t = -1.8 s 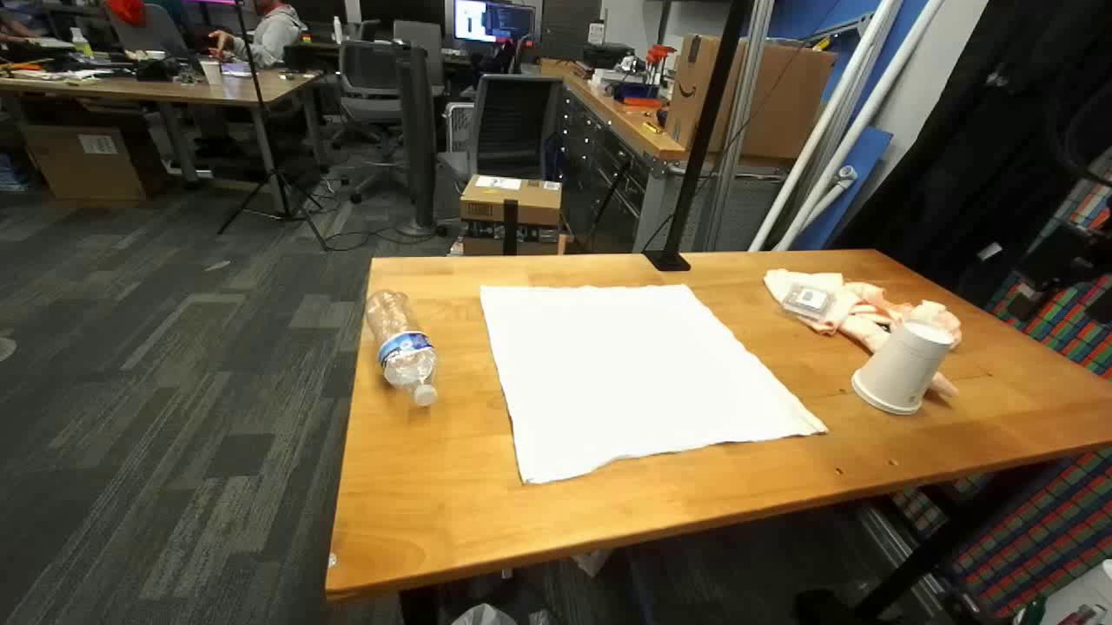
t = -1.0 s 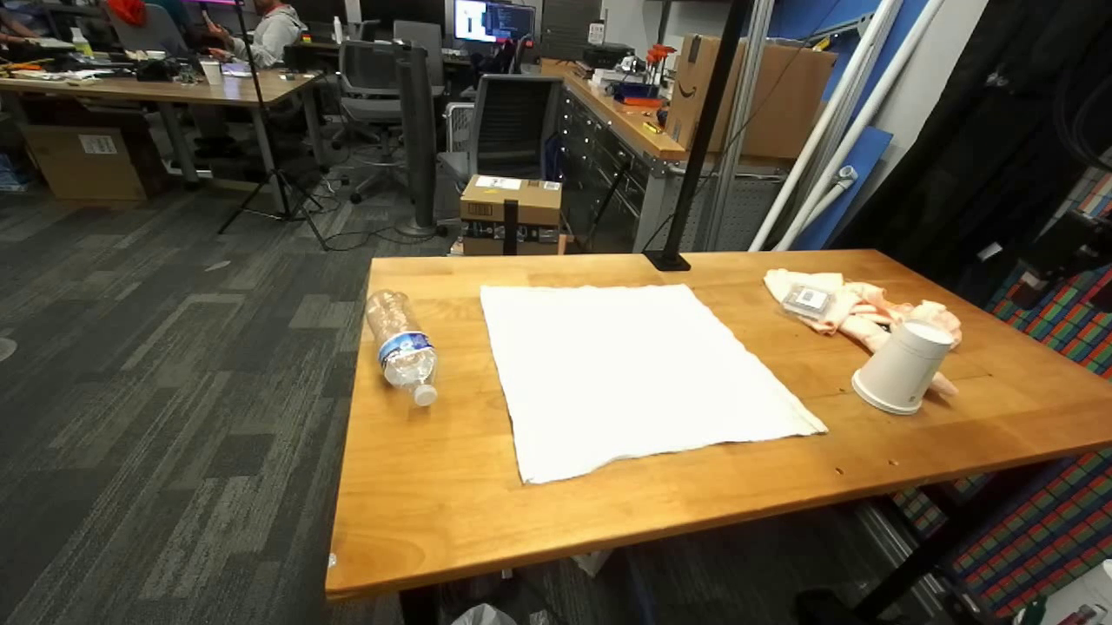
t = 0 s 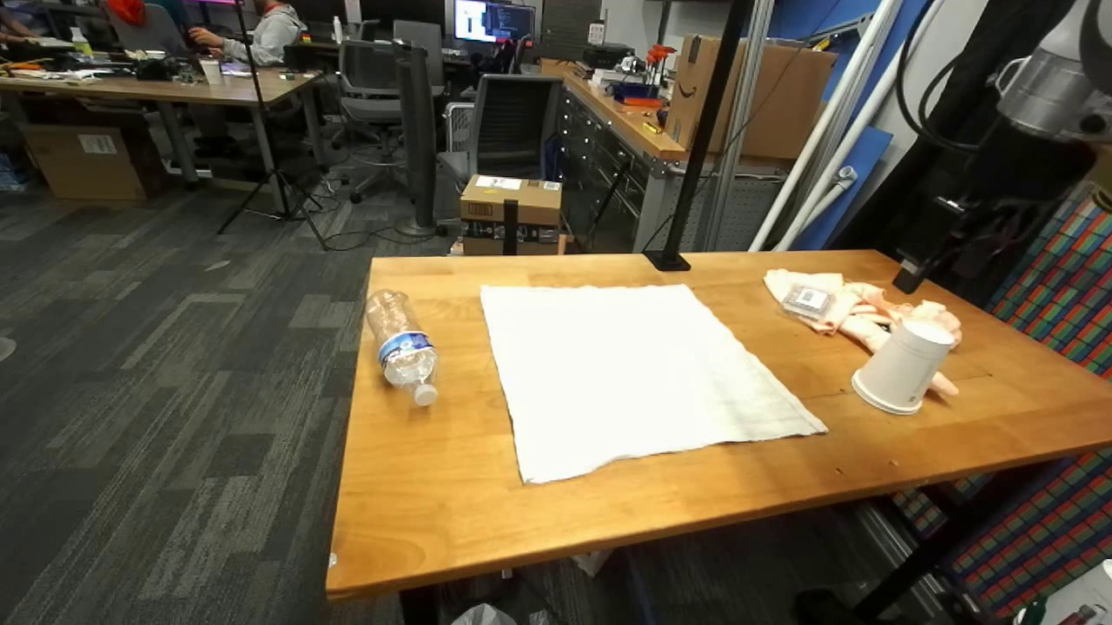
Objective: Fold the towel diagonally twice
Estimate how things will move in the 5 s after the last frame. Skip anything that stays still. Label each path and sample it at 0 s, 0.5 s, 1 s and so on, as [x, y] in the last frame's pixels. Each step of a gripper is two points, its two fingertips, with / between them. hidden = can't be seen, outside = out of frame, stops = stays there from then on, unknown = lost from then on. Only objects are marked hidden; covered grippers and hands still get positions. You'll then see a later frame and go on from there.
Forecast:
white towel: [629, 373] [629, 373] [629, 373] [629, 373] [629, 373] [629, 373] [629, 373] [631, 374] [643, 382] [653, 388] [636, 381]
gripper: [964, 271]/[908, 288] [901, 249]/[856, 270] [870, 288]/[828, 305] [853, 313]/[811, 328] [822, 351]/[779, 366] [806, 404]/[758, 422] [805, 413]/[756, 430] [782, 424]/[762, 432] [806, 440]/[804, 440] [825, 419]/[822, 421] [768, 363]/[765, 365]

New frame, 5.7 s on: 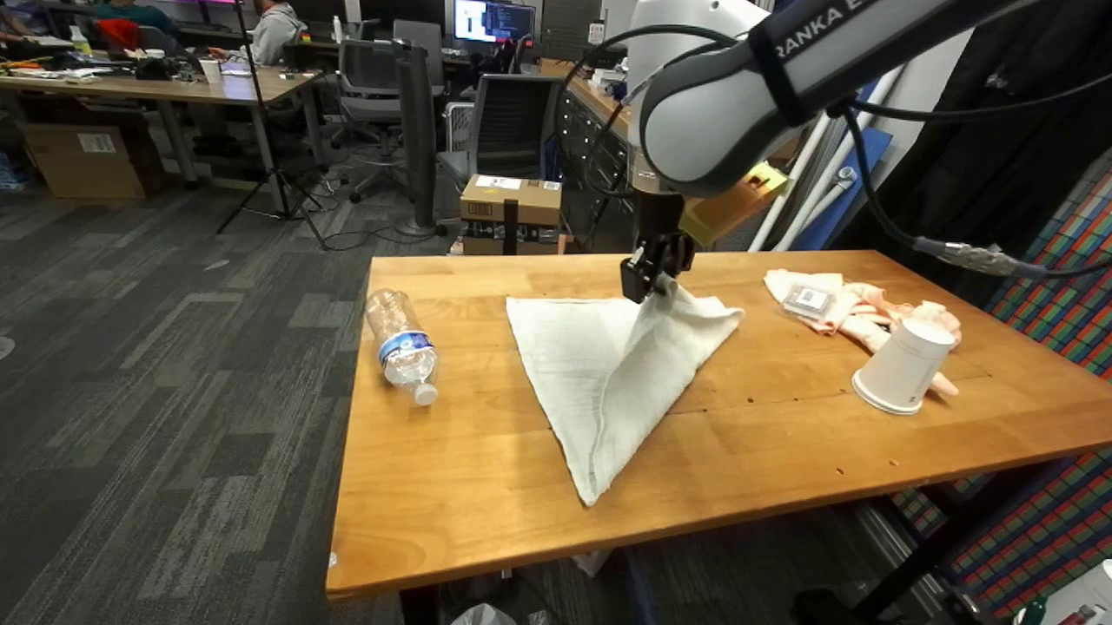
white towel: [612, 370] [602, 354] stops
gripper: [662, 299]/[660, 300] [600, 278]/[598, 280] [562, 288]/[555, 295] [562, 274]/[532, 296] [601, 285]/[563, 310] [649, 298]/[612, 321] [678, 277]/[639, 294] [691, 258]/[649, 271] [695, 271]/[653, 283] [687, 283]/[645, 294] [688, 300]/[649, 311]

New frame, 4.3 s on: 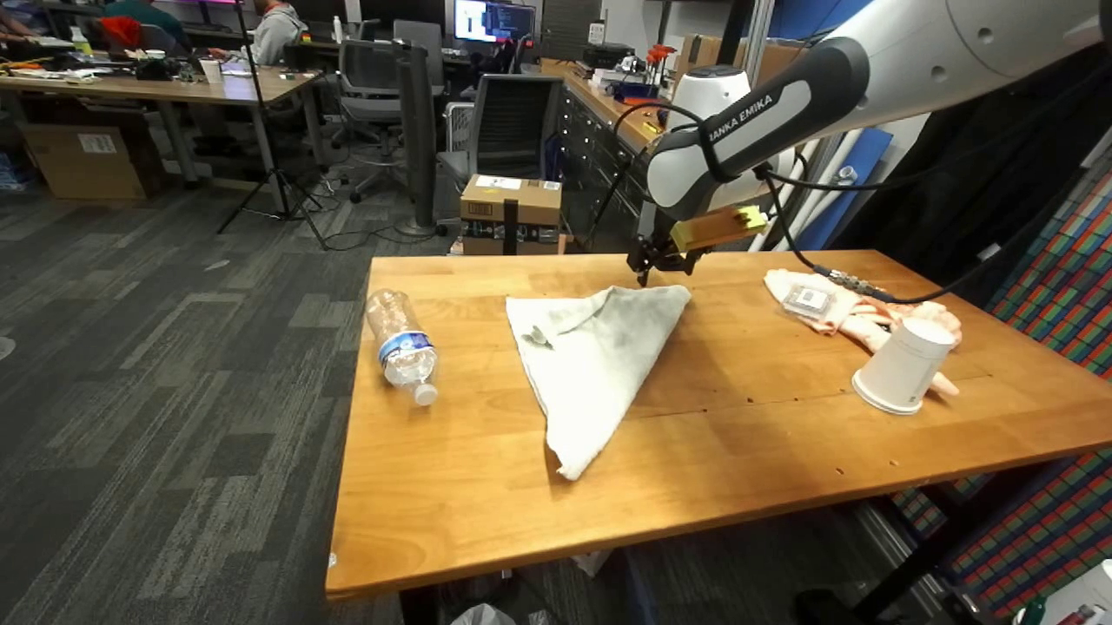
white towel: [592, 359] [594, 359] [598, 359] [600, 357] [603, 351] [603, 349] [597, 359] [590, 368] [588, 373] [588, 378] [584, 382]
gripper: [686, 273]/[645, 285] [689, 299]/[647, 311] [682, 305]/[658, 312] [667, 305]/[665, 305] [663, 280]/[661, 280] [660, 277]/[658, 277] [630, 292]/[628, 293] [619, 301]/[616, 302] [641, 317]/[638, 318] [631, 327]/[629, 328] [609, 359]/[606, 360]

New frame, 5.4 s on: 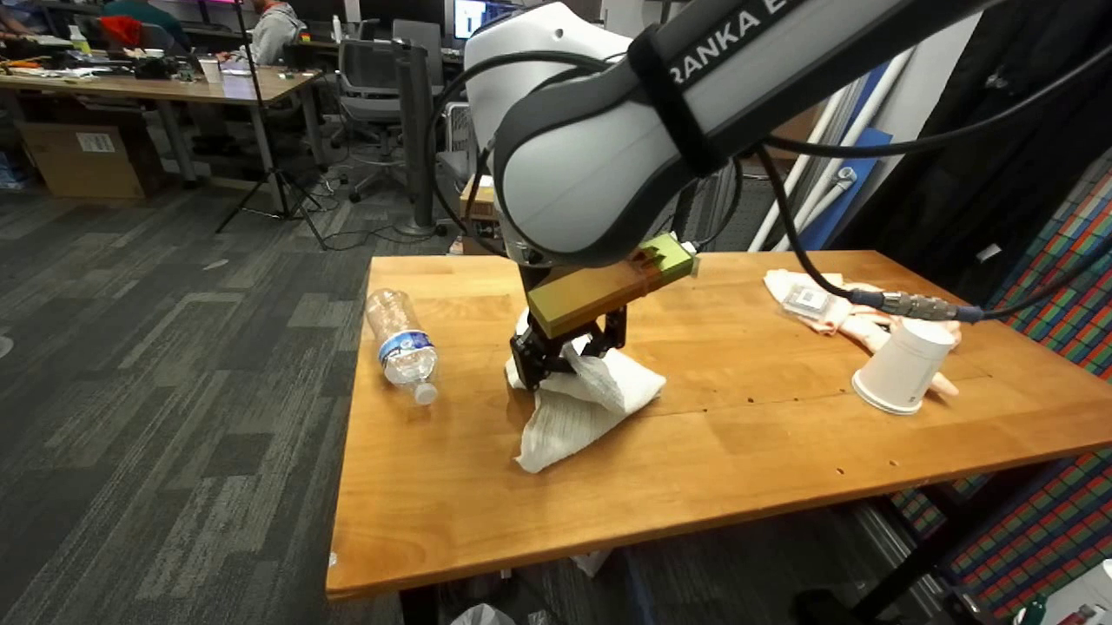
gripper: [583, 382]/[580, 383] [570, 390]/[568, 392] [581, 396]/[560, 409] [592, 386]/[539, 416] [580, 366]/[519, 395] [586, 370]/[522, 396] [586, 406]/[522, 432] [576, 426]/[513, 458] [580, 399]/[528, 444] [581, 378]/[532, 423] [575, 388]/[529, 432]

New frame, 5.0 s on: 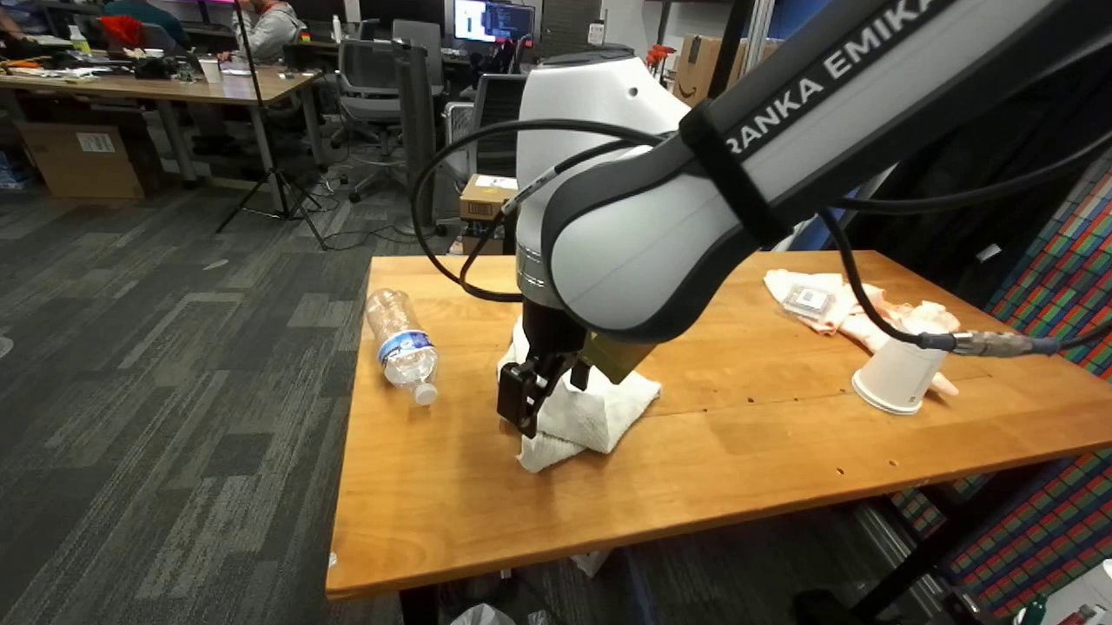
gripper: [575, 388]/[529, 432] [560, 395]/[511, 441] [566, 417]/[511, 459] [571, 424]/[515, 464] [580, 396]/[538, 446] [574, 391]/[546, 448] [572, 405]/[551, 462] [573, 423]/[551, 479] [569, 429]/[547, 487] [564, 430]/[544, 494] [571, 438]/[548, 503]

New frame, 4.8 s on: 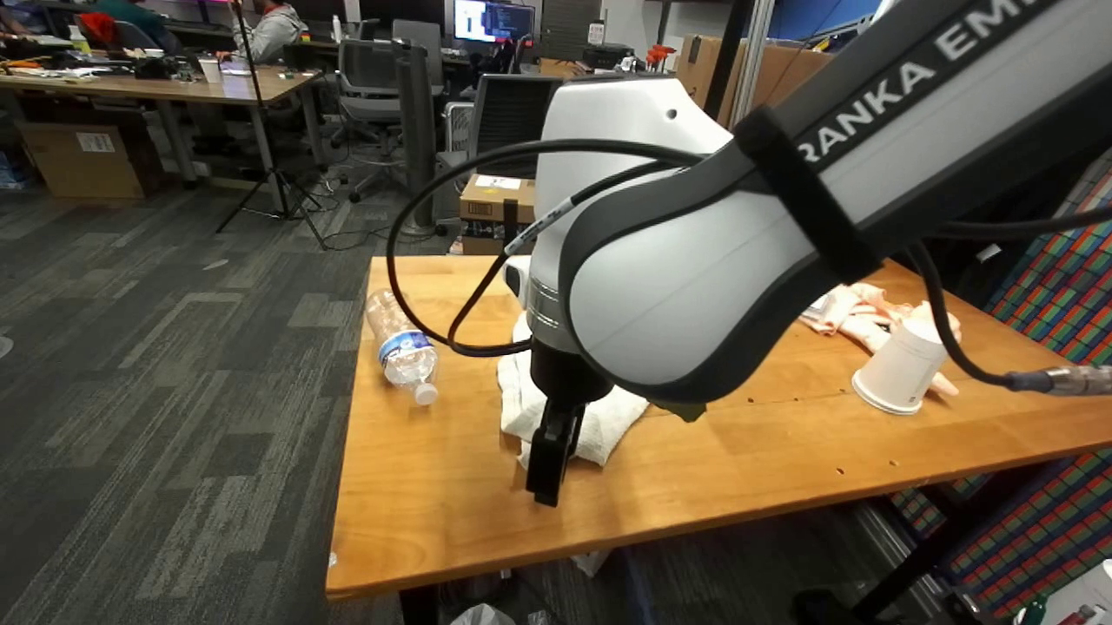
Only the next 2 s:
gripper: [568, 434]/[547, 500] [576, 435]/[551, 497] [635, 398]/[603, 449] [748, 330]/[711, 361] [750, 330]/[712, 362]

